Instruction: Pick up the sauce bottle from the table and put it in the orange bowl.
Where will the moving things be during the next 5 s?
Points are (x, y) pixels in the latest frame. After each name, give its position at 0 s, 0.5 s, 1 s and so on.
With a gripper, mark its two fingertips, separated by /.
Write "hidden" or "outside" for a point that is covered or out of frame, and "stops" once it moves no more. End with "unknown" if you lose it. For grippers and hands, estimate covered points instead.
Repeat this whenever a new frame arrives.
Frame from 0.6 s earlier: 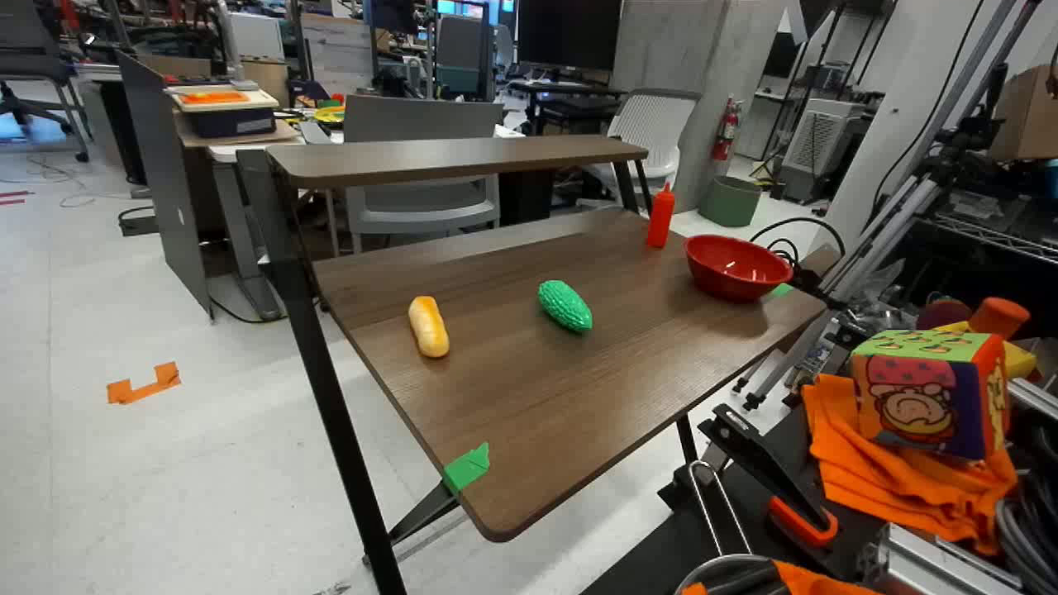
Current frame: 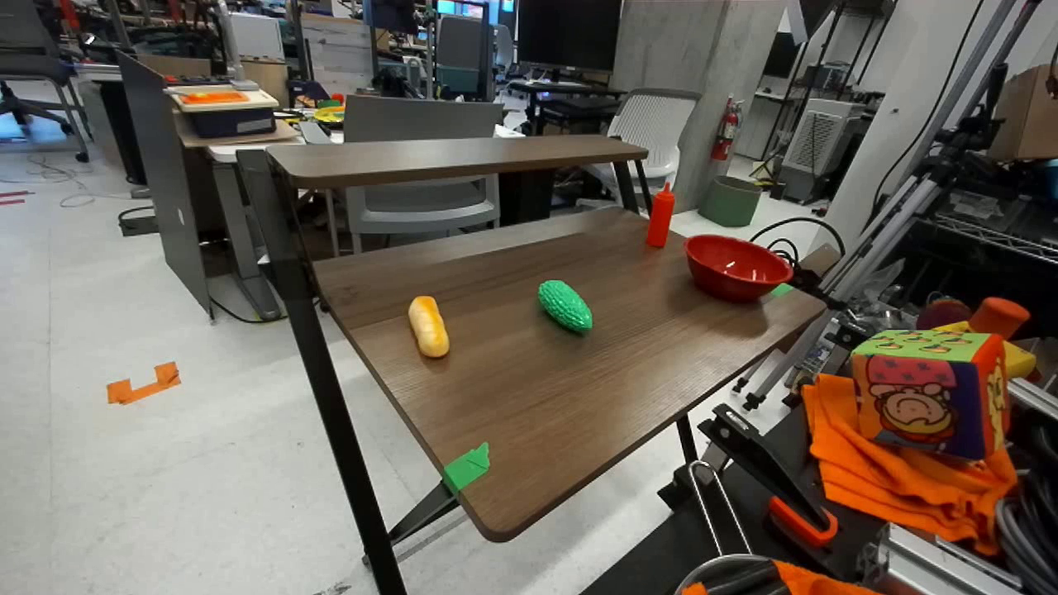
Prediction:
red sauce bottle: (660, 217) (660, 217) (660, 217) (660, 217) (660, 217) (660, 217) (660, 217) (666, 218) (671, 185) (727, 160) (736, 206)
gripper: outside outside (781, 46)/(739, 25) (720, 125)/(677, 115) (705, 159)/(663, 158) (700, 185)/(659, 189) (693, 202)/(652, 207) (675, 216)/(655, 219) (676, 185)/(661, 187) (729, 157)/(716, 159) (741, 203)/(731, 206)

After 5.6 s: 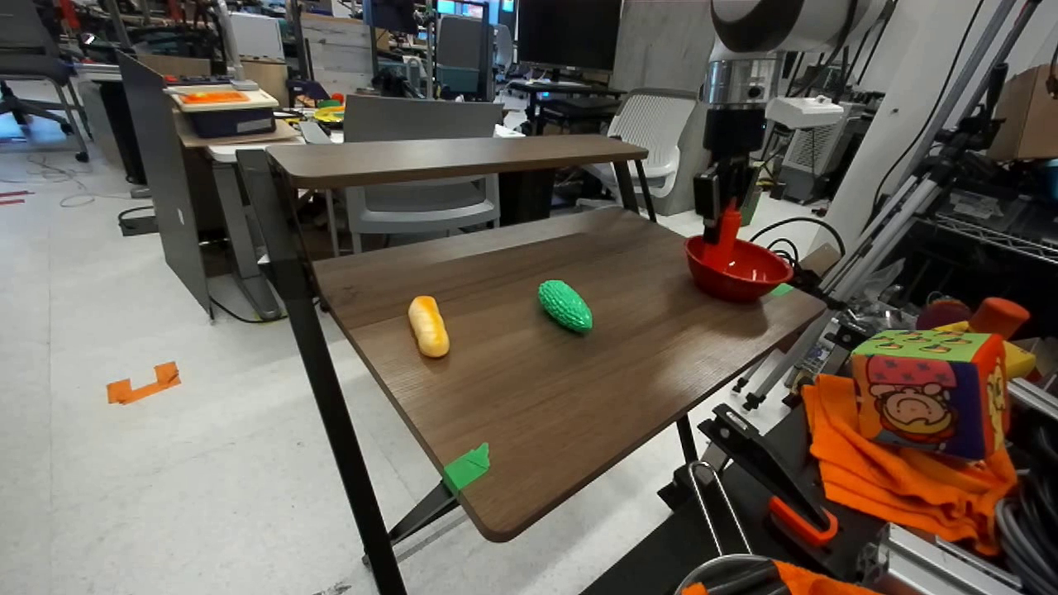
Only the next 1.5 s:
gripper: (722, 237)/(711, 242) (729, 245)/(717, 251) (739, 247)/(723, 256) (759, 213)/(727, 227)

